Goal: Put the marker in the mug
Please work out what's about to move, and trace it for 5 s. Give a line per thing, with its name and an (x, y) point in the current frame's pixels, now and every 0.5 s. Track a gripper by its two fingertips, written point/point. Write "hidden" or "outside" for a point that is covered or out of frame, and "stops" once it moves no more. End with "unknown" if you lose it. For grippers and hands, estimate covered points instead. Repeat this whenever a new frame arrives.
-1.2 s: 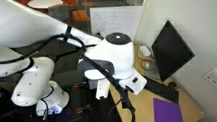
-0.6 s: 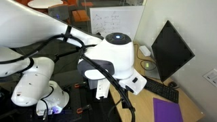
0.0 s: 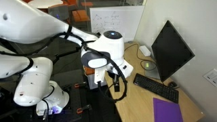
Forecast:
green-capped marker: hidden (113, 71) (113, 71) (113, 71) (113, 71) (113, 71) (113, 71) (114, 71) (116, 70) (118, 69) (121, 66)
gripper: (118, 91)/(116, 79) (104, 76)/(106, 67) (102, 70)/(107, 63) (107, 70)/(112, 64) (108, 72)/(113, 67) (107, 71)/(113, 67) (109, 73)/(115, 70) (112, 74)/(116, 72) (114, 73)/(115, 73) (118, 71)/(119, 70) (122, 67)/(123, 66)

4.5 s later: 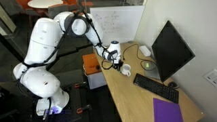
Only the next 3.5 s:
green-capped marker: (118, 69) (121, 66) (124, 64) (127, 64) (128, 66) (128, 68) stops
gripper: (118, 70)/(120, 70) (122, 67)/(124, 66) (125, 64)/(126, 63) (127, 63)/(129, 63) (129, 65)/(131, 64) (128, 66)/(130, 64) (127, 63)/(133, 60) (130, 63)/(136, 60)

